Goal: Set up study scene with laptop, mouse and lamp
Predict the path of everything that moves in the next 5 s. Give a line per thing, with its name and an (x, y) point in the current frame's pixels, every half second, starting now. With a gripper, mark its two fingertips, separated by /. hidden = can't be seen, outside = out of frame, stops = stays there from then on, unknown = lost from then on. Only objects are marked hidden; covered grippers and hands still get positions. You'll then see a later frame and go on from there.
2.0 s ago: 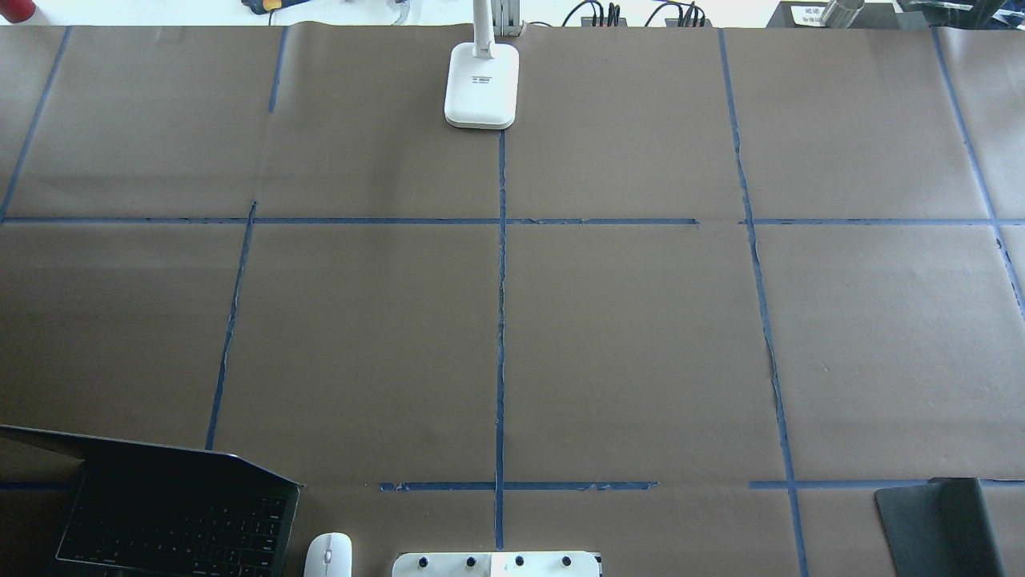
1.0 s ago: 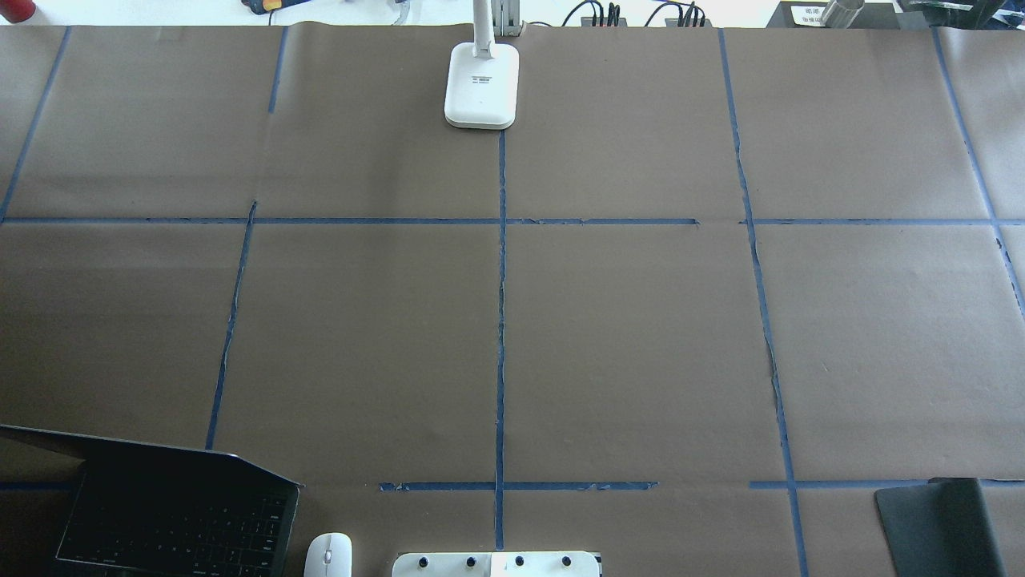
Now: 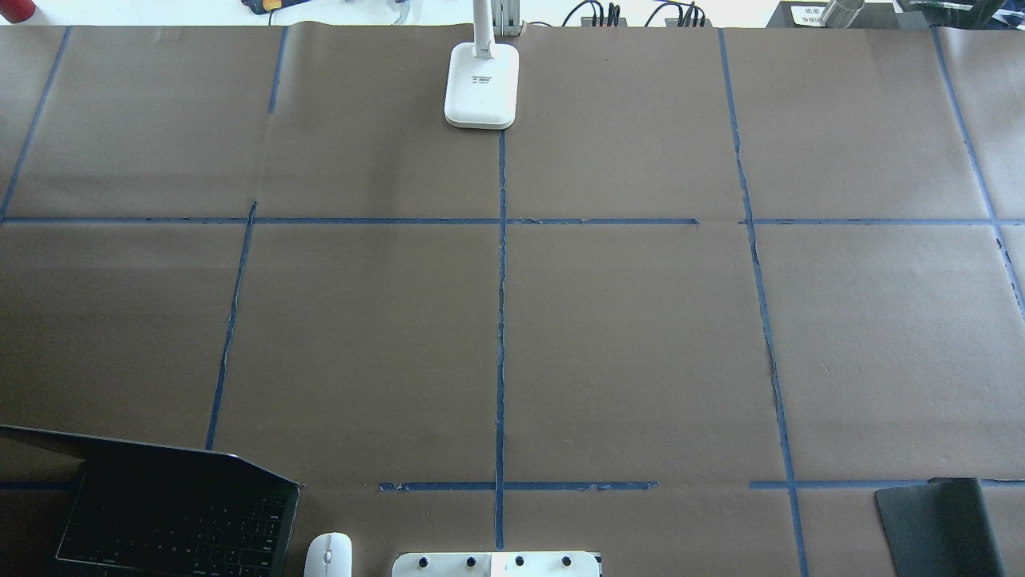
grey open laptop: (167, 511) (167, 511) (167, 511) (167, 511) (167, 511) (173, 506) (180, 500) (188, 492) (207, 468) (242, 417) (286, 351)
robot's left gripper: outside outside outside (29, 345)/(6, 427) (69, 373)/(42, 452) (107, 383)/(85, 445) (115, 409)/(113, 413) (125, 402)/(123, 406) (136, 371)/(134, 375) (181, 300)/(180, 304) (250, 223)/(250, 227)

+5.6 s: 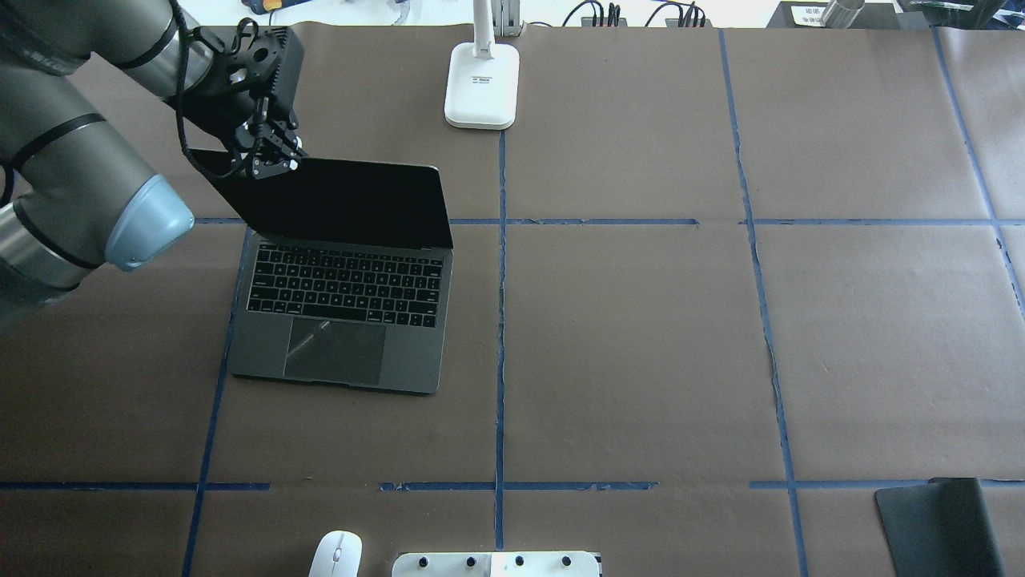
grey open laptop: (338, 272) (373, 224) (407, 175) (408, 154) stops
robot's left gripper: (325, 150)/(325, 153) (365, 105)/(364, 108) (383, 67)/(382, 73) (381, 52)/(381, 64) (349, 55)/(348, 82) (279, 99)/(277, 138) (177, 159)/(176, 216) (40, 178)/(52, 243) outside outside outside

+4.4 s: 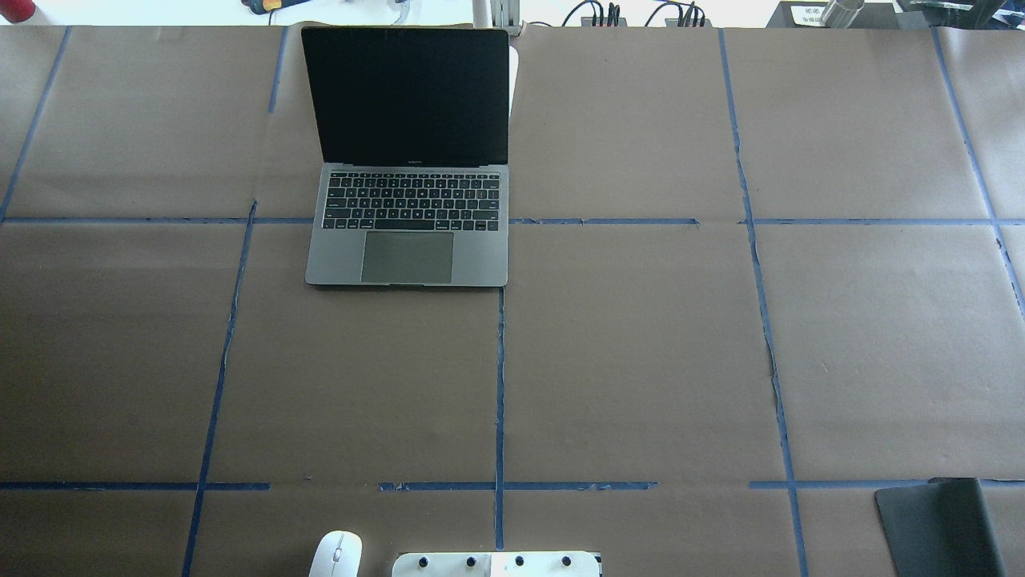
dark grey mouse pad: (938, 532) (938, 532) (938, 532) (938, 532) (934, 535) (926, 535) (903, 522) (846, 473) (768, 405) (672, 328) (589, 268)
robot's right gripper: outside outside (1021, 492)/outside (961, 505)/(1015, 504) (946, 519)/(987, 519) (960, 520)/(961, 520) (941, 505)/(942, 505) (892, 450)/(892, 450) (808, 381)/(808, 381) (706, 298)/(707, 298) (616, 235)/(617, 235)

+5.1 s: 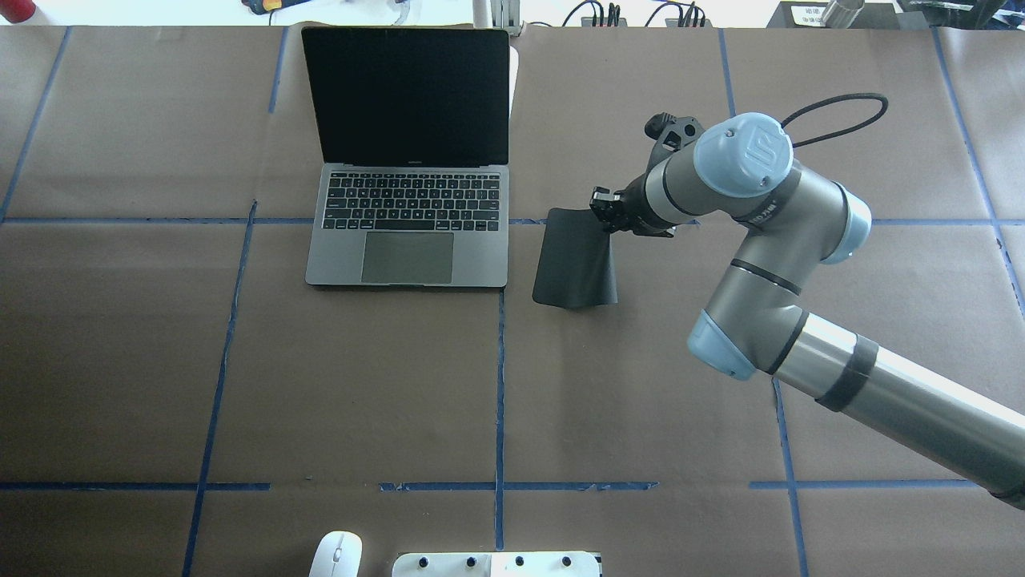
dark grey mouse pad: (575, 258) (550, 228) (551, 228) (555, 228) stops
robot's left gripper: outside outside outside outside/(7, 276) (61, 275)/(115, 308) (154, 344)/(214, 371) (209, 434)/(274, 456) (242, 529)/(309, 549) (263, 575)/outside outside outside
robot's right gripper: (608, 227)/(609, 228) (574, 197)/(575, 198) (557, 190)/(589, 203) (602, 195)/(656, 211) (695, 230)/(756, 233) (829, 263)/(892, 255) (1018, 304)/outside outside outside stops

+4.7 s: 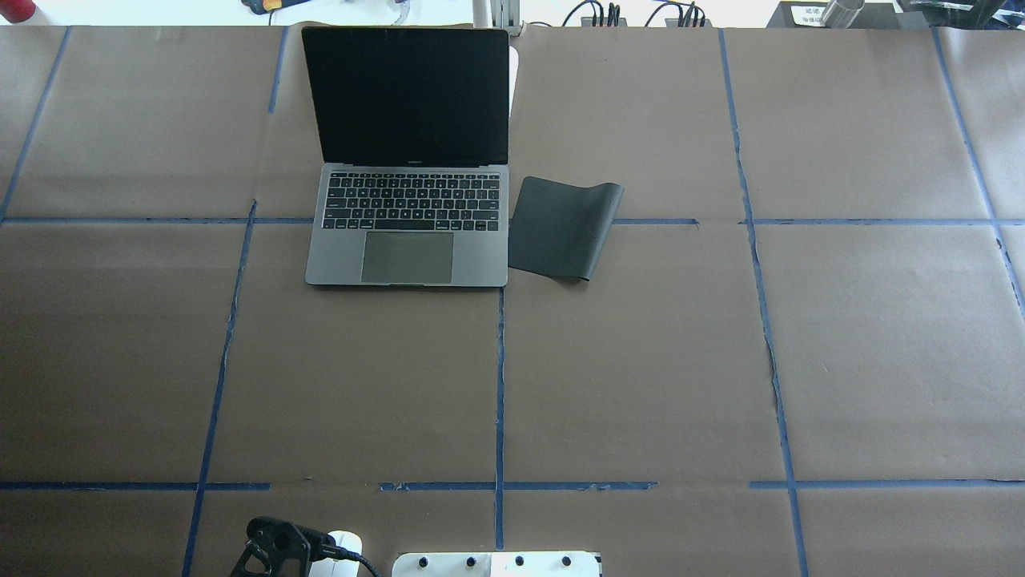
white computer mouse: (336, 558) (336, 557) (336, 556) (337, 546) (341, 502) (374, 441) (428, 370) (472, 320) (562, 254) (581, 232) (579, 209)
robot's left gripper: outside outside outside (307, 571)/outside (312, 519)/(354, 531) (342, 460)/(386, 472) (401, 392)/(446, 400) (466, 316)/(509, 322) (544, 257)/(583, 260) (568, 224)/(604, 226) (554, 211)/(602, 213)

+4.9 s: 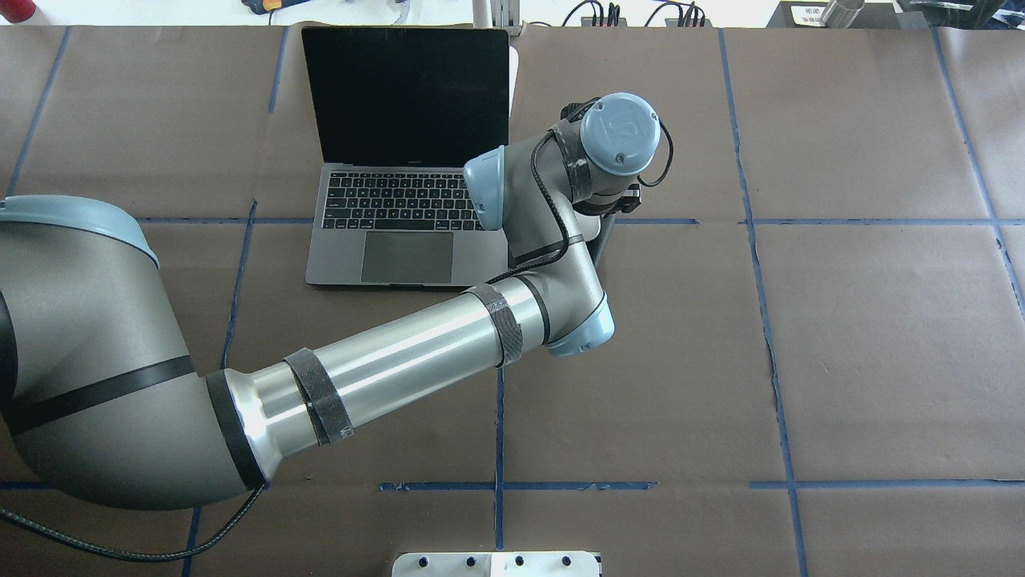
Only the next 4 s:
robot's left gripper: (557, 212)/(600, 213) (555, 210)/(611, 212) (539, 210)/(597, 213) (445, 226)/(504, 238) (305, 221)/(364, 246) (143, 203)/(199, 238) outside outside outside

